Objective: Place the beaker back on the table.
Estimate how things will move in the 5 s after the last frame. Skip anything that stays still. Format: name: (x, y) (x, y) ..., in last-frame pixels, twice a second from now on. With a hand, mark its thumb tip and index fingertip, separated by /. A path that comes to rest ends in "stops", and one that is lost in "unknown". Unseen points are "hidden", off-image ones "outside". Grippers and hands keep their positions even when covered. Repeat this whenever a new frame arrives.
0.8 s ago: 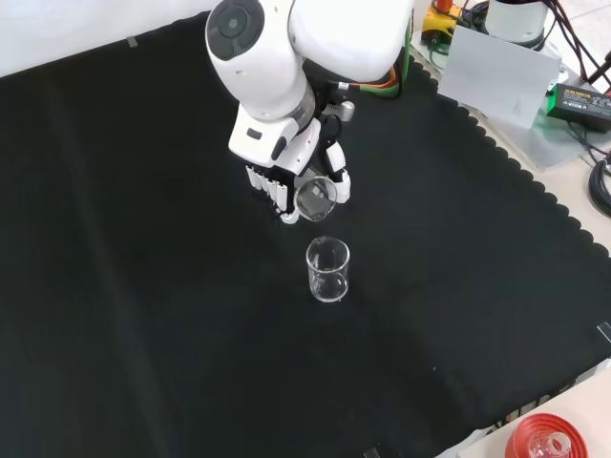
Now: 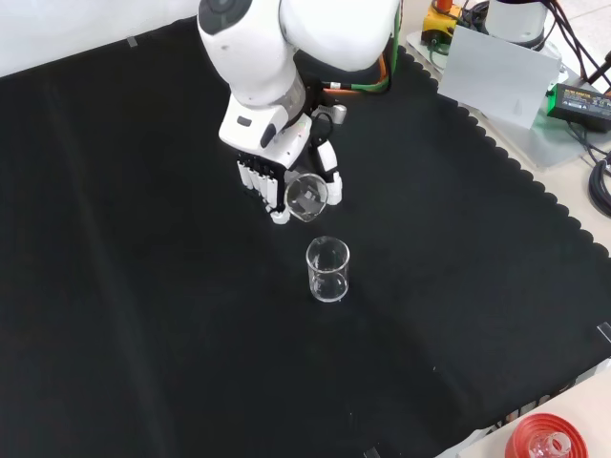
clear glass beaker: (304, 193) (288, 189) (275, 188) (267, 195) (259, 206) (254, 216) (253, 219) (250, 219) (253, 225) stops
robot hand: (333, 199)/(282, 220) (318, 197)/(266, 215) (304, 197)/(253, 213) (296, 204)/(246, 218) (288, 215)/(238, 228) (282, 225)/(233, 236) (281, 229)/(232, 238) (279, 228)/(229, 237) (281, 232)/(233, 243) (285, 232)/(235, 243) (286, 233)/(237, 245)

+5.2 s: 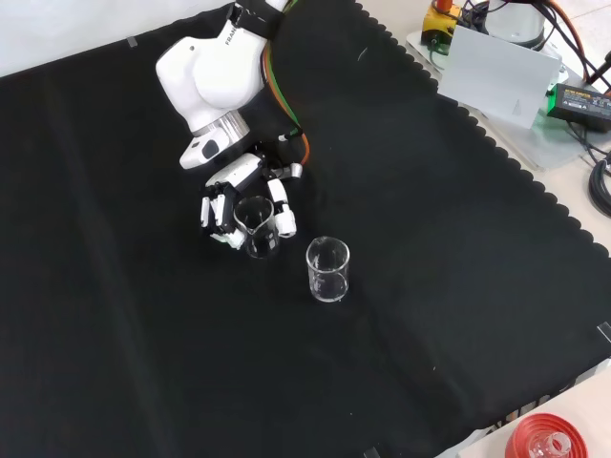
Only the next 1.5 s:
clear glass beaker: (258, 227) (247, 229) (243, 231) (243, 231)
robot hand: (286, 233)/(238, 245) (276, 233)/(223, 245) (270, 229)/(218, 240) (267, 224)/(211, 235)

